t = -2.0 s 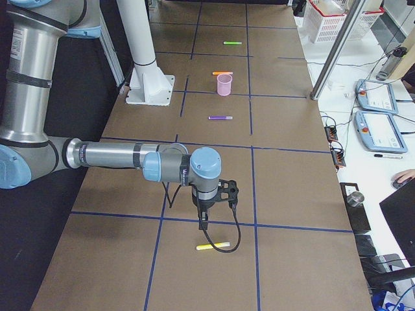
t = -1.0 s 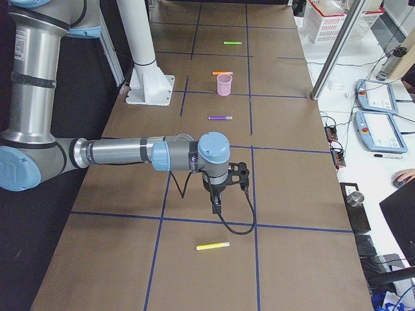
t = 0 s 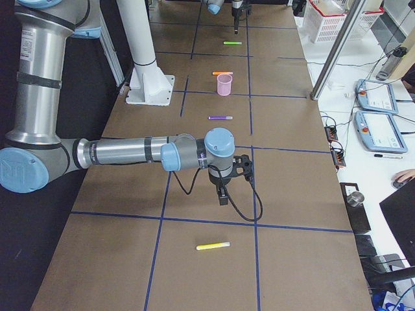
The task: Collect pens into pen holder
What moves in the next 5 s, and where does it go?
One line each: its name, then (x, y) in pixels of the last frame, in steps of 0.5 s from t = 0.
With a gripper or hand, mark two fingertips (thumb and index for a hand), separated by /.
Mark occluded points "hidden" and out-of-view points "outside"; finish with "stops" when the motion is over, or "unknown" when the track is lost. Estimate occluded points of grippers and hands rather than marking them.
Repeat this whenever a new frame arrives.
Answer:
green pen: (233, 43) (233, 43) (233, 43) (234, 43) (238, 42) (244, 50) (251, 58) (245, 64) (238, 71) (232, 77) (229, 79)
human hand: (399, 181)/(392, 180) (399, 181)/(392, 180) (399, 181)/(391, 180) (399, 181)/(391, 179) (399, 181)/(391, 179) (401, 178)/(394, 175) (404, 173)/(397, 170) outside outside outside outside
robot's left gripper: (237, 27)/(236, 33) (234, 37)/(234, 43) (235, 40)/(234, 45) (235, 42)/(235, 44) (239, 43)/(239, 44) (257, 41)/(256, 42) (256, 56)/(255, 57) (244, 70)/(243, 71) (237, 76)/(236, 77) (235, 77)/(233, 78) (234, 75)/(228, 80)

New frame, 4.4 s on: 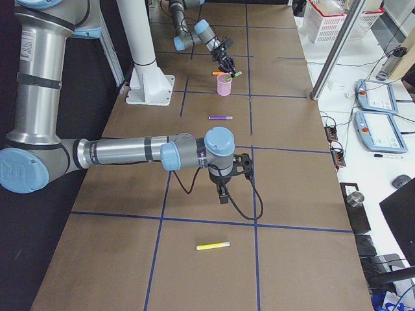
green pen: (233, 76) (230, 79) (227, 81) stops
robot's left gripper: (235, 76)/(234, 78) (234, 75)/(229, 80) (236, 70)/(228, 77) (238, 54)/(233, 62) (240, 41)/(236, 49) (242, 35)/(238, 42) stops
robot's right gripper: (219, 179)/(223, 200) (219, 179)/(223, 200) (219, 179)/(223, 200) (218, 183)/(221, 204) (217, 201)/(220, 223) (218, 223)/(223, 245) (224, 230)/(227, 249) (222, 233)/(226, 251) (220, 239)/(222, 253) (218, 242)/(220, 253) (218, 244)/(219, 250)

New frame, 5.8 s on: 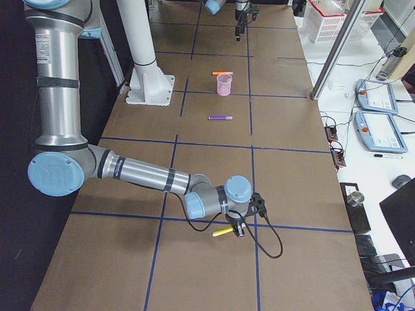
yellow pen: (229, 230) (240, 180) (251, 130) (256, 91) (245, 82) (233, 73) (225, 72) (225, 73) (225, 75) (224, 77) (223, 79)
robot's left gripper: (242, 35)/(238, 42) (243, 35)/(238, 42) (243, 36)/(239, 43) (243, 37)/(239, 44) (243, 38)/(239, 45) (243, 38)/(239, 45) (243, 38)/(239, 45) (243, 37)/(240, 45) (243, 37)/(240, 45) (242, 39)/(239, 46) (238, 49)/(236, 57)
robot's right gripper: (234, 225)/(236, 229) (262, 173)/(264, 176) (274, 115)/(275, 118) (263, 83)/(264, 86) (246, 68)/(246, 70) (235, 65)/(235, 67) (229, 69)/(229, 71) (228, 72)/(228, 74) (229, 68)/(229, 74) (234, 66)/(235, 76) (248, 76)/(250, 88)

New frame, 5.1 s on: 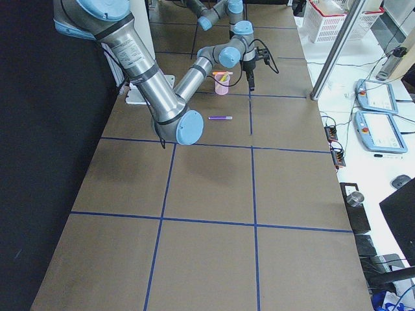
robot's left gripper: (236, 52)/(236, 60) (229, 64)/(230, 72) (225, 70)/(226, 75) (225, 71)/(225, 75) (225, 73)/(225, 74) (230, 69)/(230, 71) (242, 62)/(242, 63) (239, 66)/(239, 67) (235, 69)/(234, 70) (233, 72)/(232, 73) (232, 72)/(230, 75)
robot's right gripper: (250, 79)/(252, 90) (257, 94)/(260, 107) (257, 97)/(260, 110) stops

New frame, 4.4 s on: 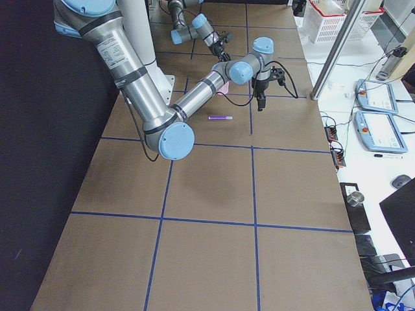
purple pen: (220, 118) (220, 118) (220, 118) (220, 118) (220, 118) (220, 118) (220, 118) (222, 116) (224, 114) (226, 111) (233, 98)
robot's left gripper: (233, 72)/(232, 73) (232, 73)/(231, 74) (232, 68)/(228, 74) (238, 60)/(233, 67) (239, 49)/(236, 55) (240, 41)/(237, 49) stops
robot's right gripper: (257, 98)/(260, 110) (257, 97)/(260, 110) (256, 97)/(260, 110) (254, 97)/(258, 110) (244, 98)/(245, 110) (232, 103)/(232, 113) (225, 112)/(225, 118) (222, 116)/(222, 122) (221, 116)/(221, 121) (222, 117)/(222, 119) (236, 98)/(236, 100)

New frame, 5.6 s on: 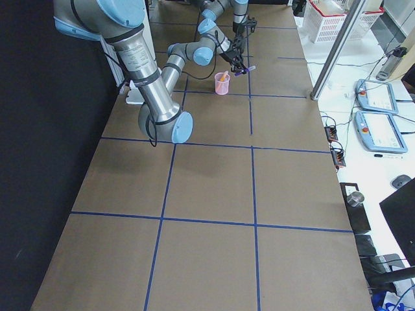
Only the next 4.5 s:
purple pen: (245, 71) (238, 73) (230, 74) (225, 76) (224, 78) stops
robot's left gripper: (239, 45)/(236, 53) (239, 46)/(236, 54) (239, 46)/(236, 54) (239, 46)/(236, 54) (240, 46)/(236, 54) (241, 45)/(238, 53) (250, 32)/(246, 39) (256, 10)/(251, 17) outside outside
robot's right gripper: (246, 72)/(246, 74) (236, 67)/(236, 70) (229, 72)/(228, 74) (227, 72)/(226, 77) (229, 69)/(227, 80) (243, 74)/(241, 85) (257, 93)/(259, 106) (259, 135)/(267, 151) (234, 182)/(242, 203) (220, 194)/(223, 217)

